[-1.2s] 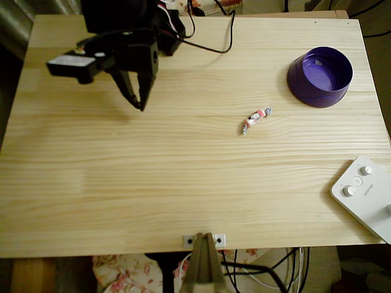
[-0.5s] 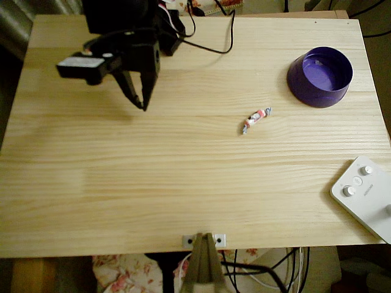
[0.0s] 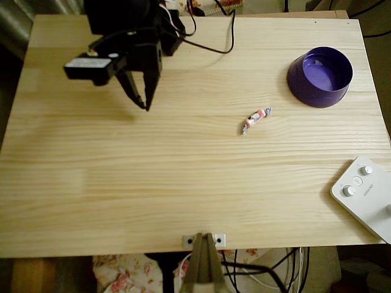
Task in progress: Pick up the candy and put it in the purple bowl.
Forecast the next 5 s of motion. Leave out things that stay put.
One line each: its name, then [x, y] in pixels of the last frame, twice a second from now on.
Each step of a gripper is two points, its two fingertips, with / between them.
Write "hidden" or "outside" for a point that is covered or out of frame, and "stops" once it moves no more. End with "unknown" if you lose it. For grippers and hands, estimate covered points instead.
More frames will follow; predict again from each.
red and white wrapped candy: [256, 118] [256, 118] [256, 118] [256, 118] [256, 118] [256, 118] [256, 118] [256, 119] [256, 120] [256, 121] [263, 110]
gripper: [147, 110]/[147, 110] [144, 110]/[144, 110] [143, 111]/[143, 111] [145, 111]/[145, 111] [175, 95]/[175, 95] [225, 92]/[226, 92] [247, 110]/[247, 110] [256, 110]/[262, 116] [252, 114]/[261, 126] [252, 119]/[260, 130] [249, 119]/[252, 124]

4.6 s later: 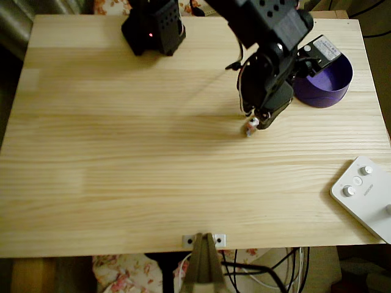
red and white wrapped candy: [256, 121] [265, 107] [273, 94] [301, 78] [330, 61] [331, 62] [326, 67] [321, 72] stops
gripper: [250, 118]/[257, 128] [249, 118]/[252, 124] [265, 96]/[266, 102] [314, 48]/[315, 54] [335, 58]/[334, 64] [335, 55]/[334, 62] [333, 49]/[331, 60] [319, 67]/[319, 69] [261, 96]/[261, 96] [143, 122]/[143, 122] [131, 117]/[131, 117]

